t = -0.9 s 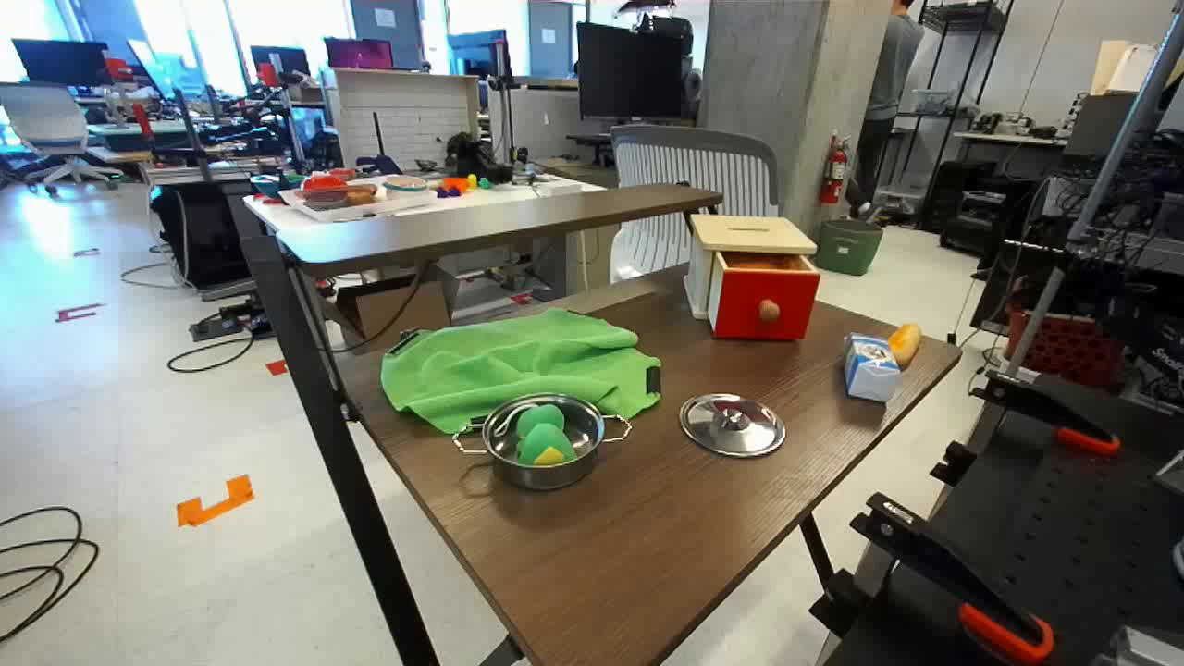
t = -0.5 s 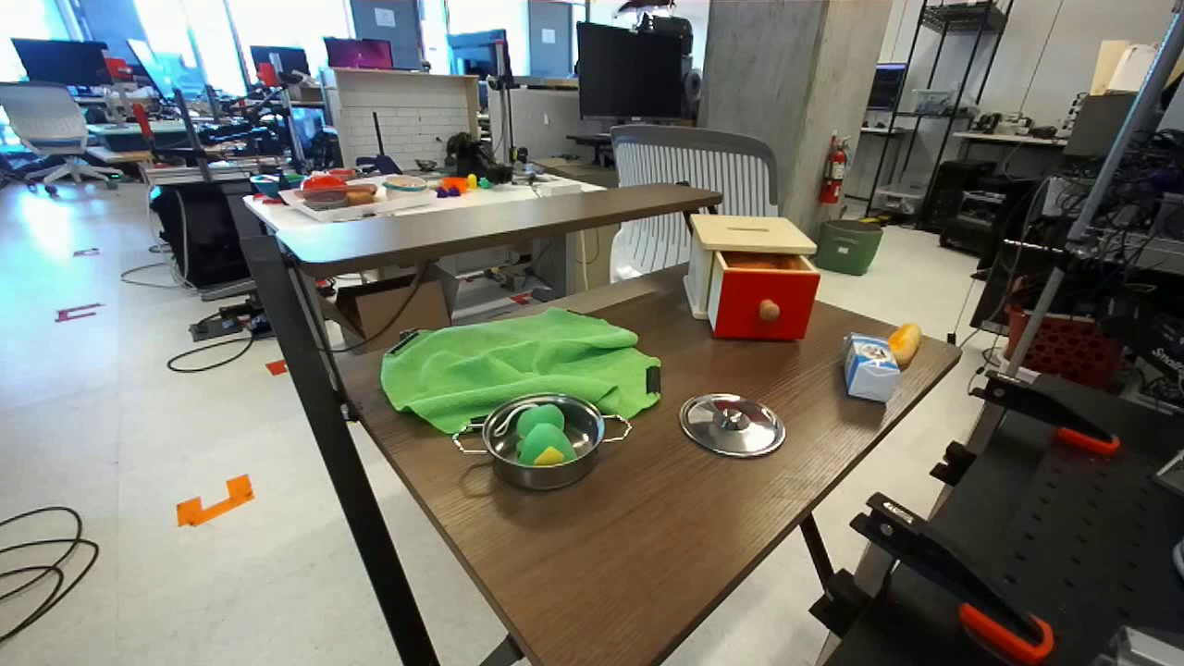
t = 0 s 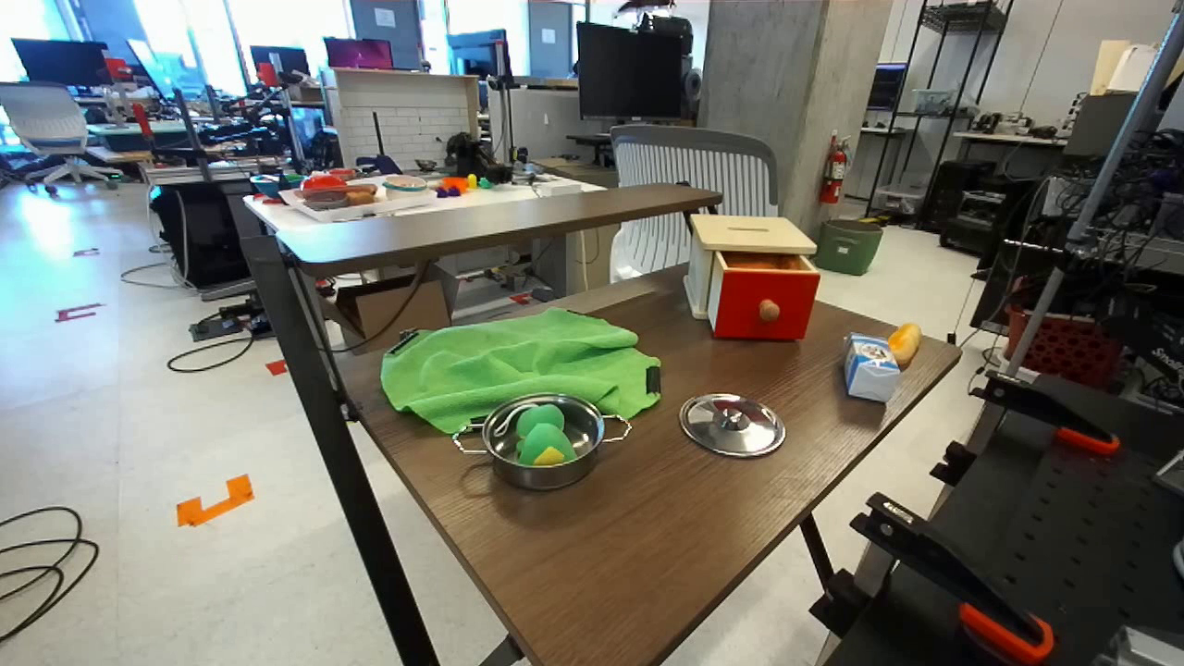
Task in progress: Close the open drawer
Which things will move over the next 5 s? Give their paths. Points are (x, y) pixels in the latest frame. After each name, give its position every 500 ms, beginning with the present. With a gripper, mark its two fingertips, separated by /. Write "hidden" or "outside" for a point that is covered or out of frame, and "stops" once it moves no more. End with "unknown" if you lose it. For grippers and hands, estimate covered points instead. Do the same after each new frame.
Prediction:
gripper: outside outside (1051, 140)/(985, 156) (999, 243)/(917, 267) (897, 276)/(814, 288) (848, 304)/(768, 304) (815, 297)/(741, 297) (797, 299)/(728, 299) (785, 289)/(721, 289) (783, 288)/(718, 287) (791, 261)/(726, 262)

